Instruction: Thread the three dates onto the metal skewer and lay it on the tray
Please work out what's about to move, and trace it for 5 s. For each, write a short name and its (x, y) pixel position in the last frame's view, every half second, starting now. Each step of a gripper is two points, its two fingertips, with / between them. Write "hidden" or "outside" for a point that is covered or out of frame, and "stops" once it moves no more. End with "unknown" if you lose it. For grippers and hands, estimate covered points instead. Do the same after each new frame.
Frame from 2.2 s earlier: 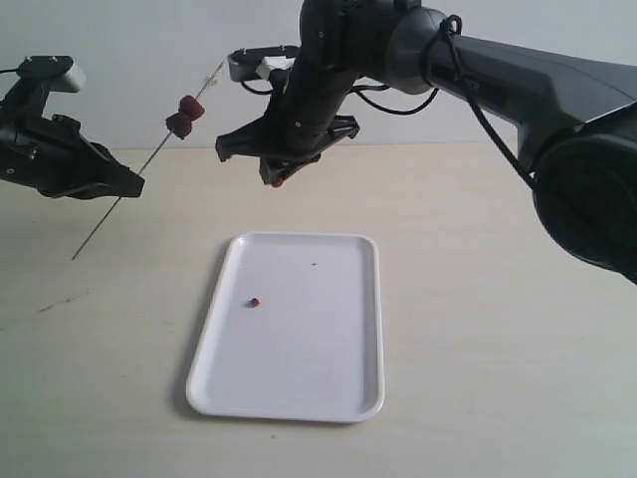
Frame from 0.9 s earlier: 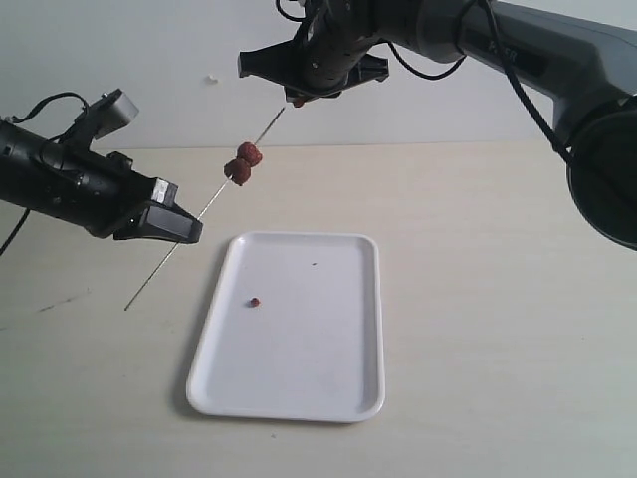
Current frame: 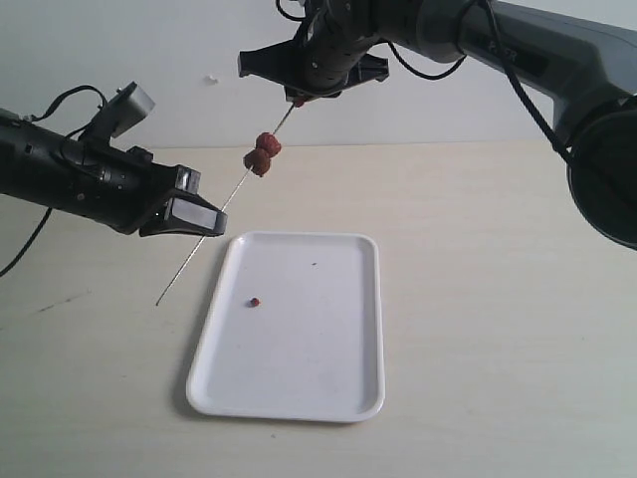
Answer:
thin metal skewer: (226, 205) (240, 206) (254, 185) (249, 182) (255, 184) (263, 214) (271, 248) (278, 282) (278, 289) (276, 298) (280, 308)
dark red date: (258, 161) (264, 164) (275, 139) (268, 130) (274, 133) (282, 167) (288, 206) (293, 244) (292, 253) (290, 262) (291, 271)
dark red date: (268, 144) (273, 147) (282, 123) (271, 113) (281, 114) (289, 149) (294, 187) (300, 226) (298, 235) (293, 245) (295, 254)
dark red date: (299, 99) (298, 98) (293, 97) (273, 100) (287, 92) (296, 125) (301, 164) (306, 203) (302, 213) (297, 223) (298, 234)
robot's left gripper: (225, 227)/(226, 227) (236, 231)/(238, 230) (258, 199)/(259, 198) (258, 195)/(260, 194) (263, 199)/(264, 198) (265, 212)/(266, 211) (252, 252)/(253, 251) (284, 312)/(286, 311) (276, 310)/(278, 310) (283, 323)/(284, 322) (286, 328)/(289, 327)
robot's right gripper: (290, 96)/(305, 96) (289, 93)/(305, 94) (285, 94)/(301, 95) (260, 99)/(281, 100) (263, 84)/(299, 84) (283, 74)/(320, 71) (309, 28)/(348, 21) (329, 48)/(369, 35) (299, 34)/(337, 20) (329, 45)/(370, 29) (447, 126)/(492, 106)

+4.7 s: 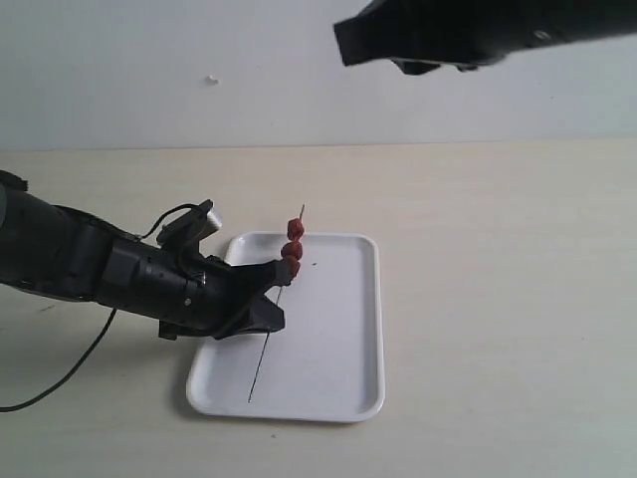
thin metal skewer: (276, 303) (283, 311) (290, 320) (296, 327) stops
dark red date: (289, 267) (293, 273) (297, 279) (301, 284) stops
dark red date: (292, 251) (297, 257) (302, 262) (307, 267) stops
dark red date: (296, 229) (299, 237) (303, 244) (306, 250) stops
robot's left gripper: (283, 323)/(284, 322) (280, 336)/(300, 327) (270, 302)/(299, 291) (110, 219)/(111, 219) outside outside outside outside outside outside outside
robot's right gripper: (356, 34)/(401, 20) (508, 167)/(552, 144) (576, 247)/(609, 222) outside outside outside outside outside outside outside outside

